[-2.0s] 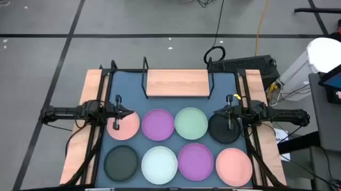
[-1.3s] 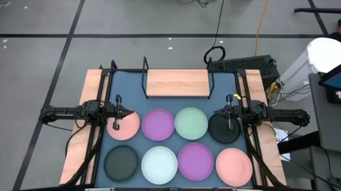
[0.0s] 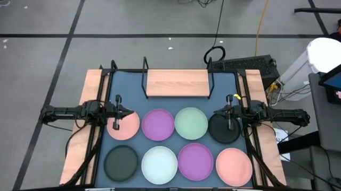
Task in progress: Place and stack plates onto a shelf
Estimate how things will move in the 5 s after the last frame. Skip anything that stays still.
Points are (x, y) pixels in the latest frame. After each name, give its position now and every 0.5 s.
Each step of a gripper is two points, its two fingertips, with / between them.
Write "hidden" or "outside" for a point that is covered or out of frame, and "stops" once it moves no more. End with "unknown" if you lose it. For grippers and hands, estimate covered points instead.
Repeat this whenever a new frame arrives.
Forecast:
robot's left gripper: (134, 112)/(134, 113) (134, 112)/(134, 113) (134, 112)/(134, 113) (134, 112)/(134, 113) (134, 112)/(134, 113) (134, 112)/(134, 113) (134, 112)/(134, 113) (134, 112)/(134, 112) (131, 107)/(131, 107) (135, 102)/(135, 102) (142, 113)/(142, 113)
robot's right gripper: (213, 113)/(213, 113) (213, 113)/(213, 113) (213, 112)/(213, 112) (213, 112)/(213, 112) (215, 106)/(215, 106) (211, 103)/(211, 103) (209, 99)/(209, 99) (212, 103)/(212, 103) (212, 112)/(212, 112) (212, 119)/(212, 119) (215, 132)/(215, 132)

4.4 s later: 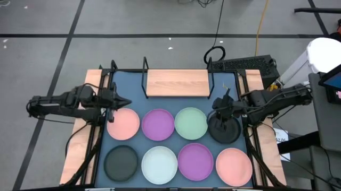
black plate: (224, 128) (224, 128) (224, 128) (224, 128) (224, 127) (224, 127) (223, 127) (222, 128) (217, 125) (206, 119) (191, 106)
robot's left gripper: (133, 102)/(133, 102) (139, 108)/(139, 109) (150, 126)/(150, 127) (156, 134)/(156, 134) stops
robot's right gripper: (211, 117)/(211, 117) (214, 130)/(214, 130) (217, 140)/(218, 138) (216, 145)/(217, 139) (216, 145)/(217, 139) (217, 143)/(217, 140) (220, 143)/(220, 143) (220, 142)/(220, 142) (217, 139)/(217, 139) (207, 136)/(207, 136) (193, 123)/(193, 123)

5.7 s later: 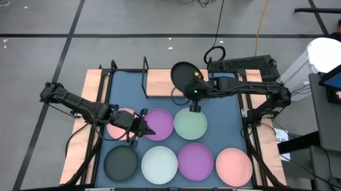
black plate: (186, 77) (188, 78) (191, 80) (195, 80) (199, 80) stops
robot's left gripper: (156, 134)/(155, 134) (155, 134)/(155, 135) (155, 134)/(155, 135) (155, 134)/(155, 135) (156, 134)/(155, 135) (156, 134)/(155, 135) (156, 134)/(155, 134) (152, 133)/(152, 133) (139, 132)/(140, 135) (134, 132)/(135, 137) (133, 133)/(134, 138)
robot's right gripper: (186, 94)/(186, 94) (185, 92)/(185, 92) (186, 91)/(186, 91) (190, 90)/(190, 90) (193, 92)/(193, 92) (193, 92)/(193, 92) (188, 95)/(190, 92) (187, 119)/(188, 114) (190, 128)/(190, 123) (194, 127)/(194, 122) (195, 126)/(194, 121)

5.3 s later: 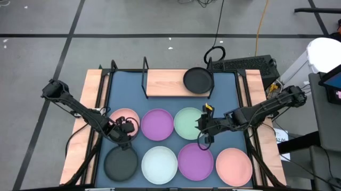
pink plate: (124, 124) (125, 122) (130, 120) (135, 118) (142, 112) (154, 98) (165, 86) (167, 82) (169, 78) (168, 79) (167, 80)
robot's left gripper: (133, 133)/(134, 137) (130, 135)/(131, 137) (131, 135)/(131, 135) (134, 134)/(134, 134) (140, 131)/(140, 132) (152, 113)/(152, 113) (165, 104)/(165, 105) (174, 99)/(174, 100) (170, 93)/(170, 93) stops
robot's right gripper: (195, 126)/(194, 121) (196, 126)/(195, 121) (195, 126)/(195, 121) (195, 126)/(195, 121) (195, 126)/(195, 121) (195, 127)/(195, 122) (201, 135)/(200, 131) (208, 146)/(208, 141) stops

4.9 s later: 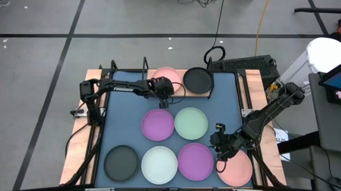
robot's left gripper: (169, 93)/(169, 94) (170, 93)/(170, 95) (169, 102)/(169, 104) (166, 113)/(166, 114) (163, 121)/(163, 122) (162, 124)/(162, 125) (162, 124)/(162, 126) (162, 124)/(162, 126) (163, 124)/(163, 126) (162, 127)/(162, 128) (161, 129)/(161, 130)
robot's right gripper: (209, 147)/(209, 142) (206, 141)/(206, 137) (198, 121)/(199, 116) (190, 83)/(191, 82) (190, 82)/(190, 82) (193, 83)/(193, 83) (189, 84)/(189, 84) (190, 79)/(190, 79) (190, 88)/(190, 88) (195, 116)/(195, 116) (200, 135)/(199, 130)

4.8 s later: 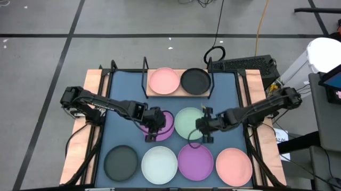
light green plate: (191, 124) (191, 124) (191, 124) (195, 121) (196, 121) (191, 122) (185, 110) (182, 91) (184, 77) (188, 77) (194, 75)
robot's left gripper: (161, 129)/(161, 130) (160, 132)/(160, 133) (157, 140)/(157, 142) (156, 148)/(156, 150) (151, 153)/(151, 155) (146, 152)/(146, 154) stops
robot's right gripper: (198, 127)/(198, 125) (202, 140)/(201, 135) (202, 137)/(201, 133) (202, 135)/(201, 135) (200, 137)/(200, 137) (196, 138)/(196, 138) (190, 127)/(190, 127) (185, 106)/(185, 106) (185, 92)/(185, 92) (189, 92)/(189, 92) (192, 88)/(192, 88)

